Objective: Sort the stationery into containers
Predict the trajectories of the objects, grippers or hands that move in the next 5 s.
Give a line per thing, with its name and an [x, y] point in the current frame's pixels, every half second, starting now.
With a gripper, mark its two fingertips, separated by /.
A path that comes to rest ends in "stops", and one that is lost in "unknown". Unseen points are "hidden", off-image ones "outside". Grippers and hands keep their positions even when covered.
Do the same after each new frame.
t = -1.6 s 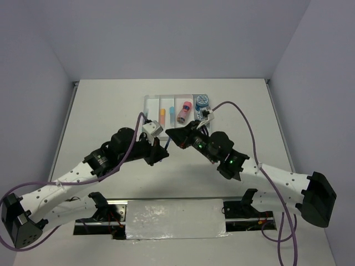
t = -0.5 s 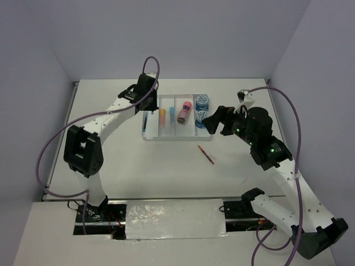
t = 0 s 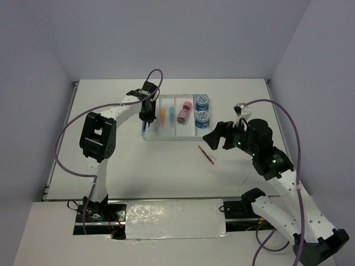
clear pen cap: [214, 158] [214, 158] [214, 158] [214, 158] [214, 158] [214, 158] [213, 154] [213, 150] hidden [182, 165] [182, 165]
robot's left gripper: [149, 122]/[150, 122] [145, 122]/[155, 122] [128, 122]/[146, 122] [121, 142]/[139, 145] [122, 142]/[140, 145] [123, 143]/[141, 145] [123, 143]/[141, 145] [122, 142]/[140, 145] [109, 140]/[129, 140] [105, 140]/[125, 139] [93, 142]/[114, 137]
robot's right gripper: [204, 136]/[219, 133] [205, 139]/[220, 135] [211, 149]/[219, 148] [213, 155]/[219, 154] [211, 155]/[217, 154] [212, 156]/[215, 155] [212, 154]/[214, 153] [197, 155]/[200, 153] [179, 171]/[183, 164] [168, 159]/[183, 148] [182, 143]/[195, 158]

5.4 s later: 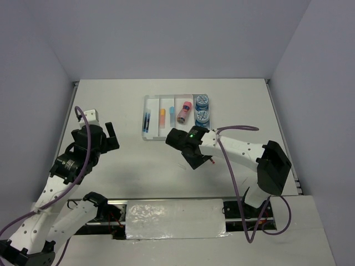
robot's left gripper: [93, 142]/[114, 137] [94, 142]/[115, 137] [95, 141]/[116, 137] [95, 141]/[116, 137] [95, 140]/[116, 136] [95, 140]/[116, 136] [95, 140]/[115, 136] [94, 140]/[115, 136] [94, 140]/[115, 136] [97, 140]/[118, 137] [149, 150]/[167, 146]
robot's right gripper: [186, 151]/[194, 163] [180, 157]/[188, 168] [178, 160]/[186, 171] [180, 162]/[187, 172] [181, 161]/[186, 169] [181, 154]/[186, 161] [180, 149]/[187, 155] [179, 155]/[187, 159] [180, 158]/[181, 159] [182, 157]/[184, 158] [238, 129]/[240, 130]

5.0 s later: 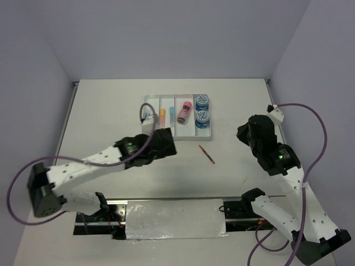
red pen: [207, 154] [207, 154] hidden [205, 155] [185, 164] [181, 167] [181, 166] [180, 167] [183, 168] [186, 165] [188, 162]
clear pen cap: hidden hidden hidden hidden hidden [242, 151] [240, 151] [231, 150] [208, 137] [199, 138] [194, 139]
robot's left gripper: [154, 150]/[173, 146] [202, 155]/[215, 148] [199, 158]/[209, 154] [200, 155]/[204, 154] [179, 169]/[184, 169] [175, 171]/[181, 171] [175, 168]/[180, 168] [177, 168]/[177, 168] [183, 167]/[183, 167] [188, 162]/[188, 162] [188, 161]/[189, 161]
robot's right gripper: [240, 128]/[242, 129] [254, 139]/[256, 140] [255, 143]/[257, 144] [256, 144]/[258, 145] [251, 146]/[252, 146] [245, 146]/[246, 147] [243, 146]/[245, 146] [233, 145]/[235, 145] [209, 132]/[209, 132] [195, 132]/[195, 131] [194, 136]/[195, 136]

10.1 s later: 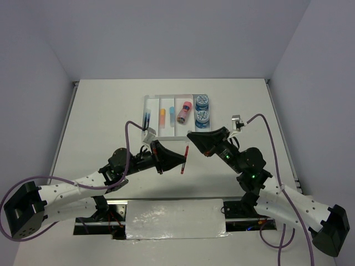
robot's left gripper: [185, 158]/[185, 158] [185, 158]/[185, 158] [185, 158]/[185, 158] [185, 158]/[185, 158] [185, 158]/[185, 158] [184, 156]/[184, 157] [184, 157]/[184, 157] [184, 157]/[184, 157] [185, 157]/[185, 157] [187, 156]/[187, 156] [189, 152]/[192, 159]
robot's right gripper: [189, 133]/[189, 133] [188, 136]/[189, 135] [189, 137]/[189, 136] [192, 132]/[193, 131] [189, 135]/[189, 134] [188, 137]/[189, 136] [187, 139]/[187, 139] [187, 143]/[189, 141] [185, 146]/[187, 143] [184, 147]/[185, 146] [185, 143]/[185, 143]

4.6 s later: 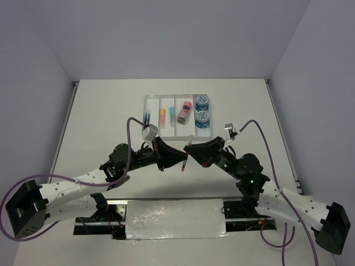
red pen: [186, 156] [186, 154] [187, 153] [188, 154] [189, 155] [188, 155] [187, 155] [184, 156] [179, 157] stops
robot's left gripper: [187, 155]/[187, 156] [190, 153]/[192, 160] [191, 159]/[191, 161] [190, 159]/[190, 161] [192, 163]/[192, 165] [193, 163]/[193, 165] [192, 162]/[193, 163] [180, 159]/[181, 160] [178, 162]/[178, 163] [179, 157]/[180, 158] [179, 156]/[180, 158]
robot's right gripper: [185, 146]/[185, 146] [185, 143]/[185, 142] [184, 143]/[185, 142] [184, 150]/[188, 139] [190, 137]/[199, 124] [186, 140]/[189, 135] [184, 140]/[185, 139] [181, 142]/[182, 141] [177, 145]/[178, 144] [172, 161]/[177, 153] [183, 153]/[190, 142]

